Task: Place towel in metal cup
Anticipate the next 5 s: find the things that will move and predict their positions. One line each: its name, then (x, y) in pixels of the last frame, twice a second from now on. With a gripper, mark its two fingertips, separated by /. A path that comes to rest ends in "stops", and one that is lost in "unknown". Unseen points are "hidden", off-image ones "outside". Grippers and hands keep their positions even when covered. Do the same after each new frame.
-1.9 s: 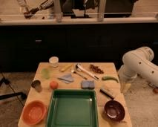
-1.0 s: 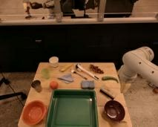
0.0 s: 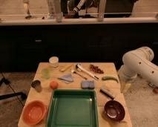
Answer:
robot's right gripper: (122, 92)/(117, 74) (122, 92)/(117, 74) (122, 92)/(117, 74) (122, 92)/(117, 74) (122, 92)/(117, 74) (122, 92)/(117, 74) (122, 92)/(117, 74) (116, 90)/(111, 72) (104, 87)/(98, 70) (92, 85)/(87, 69) (90, 85)/(86, 69)

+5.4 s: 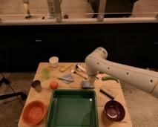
folded blue towel: (67, 79) (67, 79) (67, 79) (67, 79) (67, 79) (67, 79) (67, 79) (68, 80) (69, 81) (68, 78) (65, 77)
robot's right gripper: (90, 85)/(86, 69) (85, 84)/(80, 69) (81, 84)/(77, 69) (75, 84)/(70, 70) (73, 85)/(67, 72) (71, 84)/(66, 72) (69, 83)/(63, 73) (68, 81)/(66, 77) (68, 79)/(67, 78) (67, 75)/(66, 75) (64, 74)/(64, 73)

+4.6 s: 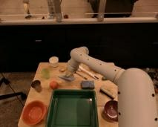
folded blue towel: (68, 78) (64, 76) (63, 76) (61, 76) (53, 75) (43, 76) (35, 78) (32, 81) (34, 83) (34, 83) (35, 84)
robot's right gripper: (66, 75)/(66, 74) (63, 74)/(63, 73) (61, 74)/(60, 73) (61, 74)/(60, 73) (51, 72)/(50, 72) (41, 72)/(40, 71) (34, 75)/(33, 74) (32, 79)/(31, 78) (33, 80)/(32, 79) (34, 80)/(33, 80) (35, 82)/(33, 81)

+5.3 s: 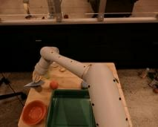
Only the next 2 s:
robot's right gripper: (35, 82)/(33, 81) (35, 82)/(33, 81) (34, 82)/(33, 81) (38, 84)/(29, 78) (41, 86)/(27, 76)

